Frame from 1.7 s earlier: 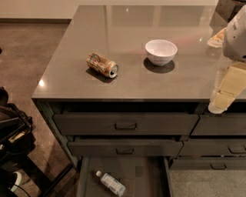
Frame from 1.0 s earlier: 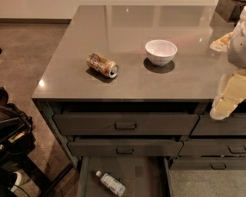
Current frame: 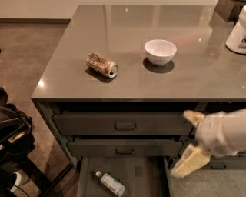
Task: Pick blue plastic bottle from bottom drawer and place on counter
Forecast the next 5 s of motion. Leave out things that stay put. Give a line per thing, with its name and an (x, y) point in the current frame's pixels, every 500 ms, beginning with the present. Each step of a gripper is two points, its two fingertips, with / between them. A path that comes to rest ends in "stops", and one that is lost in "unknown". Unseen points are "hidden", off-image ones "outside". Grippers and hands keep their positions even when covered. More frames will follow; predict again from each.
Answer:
robot gripper: (185, 113)/(173, 175) (179, 127)/(164, 183) (172, 141)/(155, 191) (167, 150)/(147, 195) (164, 150)/(142, 192) (158, 156)/(132, 194) (150, 157)/(125, 192) (146, 159)/(120, 191) (143, 159)/(118, 189) (139, 162)/(113, 190) (134, 164)/(109, 191)

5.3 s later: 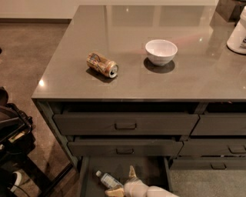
clear plastic bottle with blue label: (111, 184) (111, 184) (111, 184) (111, 184) (111, 184) (111, 184) (111, 184) (110, 184) (110, 184) (125, 178) (140, 173)
robot gripper: (131, 166)/(106, 192) (128, 167)/(103, 193) (126, 168)/(100, 193) (125, 169)/(100, 194) (123, 170)/(100, 195) (121, 172)/(101, 195) (117, 174)/(104, 189) (115, 176)/(104, 188) (114, 177)/(104, 188) (129, 172)/(119, 181) (144, 166)/(135, 175)

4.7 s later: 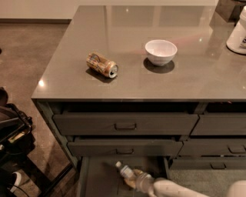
clear plastic bottle with blue label: (130, 175) (145, 171) (161, 167) (160, 168) (162, 174) (165, 183) (167, 187) (170, 186) (171, 184) (175, 180) (181, 174)
robot gripper: (134, 170)/(124, 179) (149, 164)/(140, 174) (164, 159)/(156, 168) (163, 159)/(156, 168) (166, 167)/(158, 175) (170, 179)/(160, 187) (174, 183)/(163, 191) (176, 182)/(165, 190) (177, 178)/(165, 188) (181, 173)/(168, 186) (188, 167)/(174, 182)

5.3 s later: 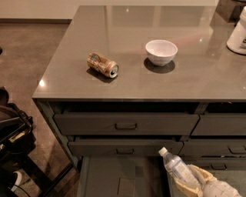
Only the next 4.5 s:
clear plastic bottle with blue label: (182, 172) (189, 149) (191, 125) (191, 115) (189, 103) (185, 90) (181, 77) (170, 64) (168, 61) (169, 60)
robot gripper: (189, 165)/(174, 179) (195, 140)/(180, 157) (198, 115)/(183, 137) (199, 104)/(183, 128) (196, 91)/(182, 116) (190, 79)/(180, 102) (185, 66)/(179, 87) (174, 53)/(169, 74) (173, 50)/(168, 70) (174, 49)/(168, 70)

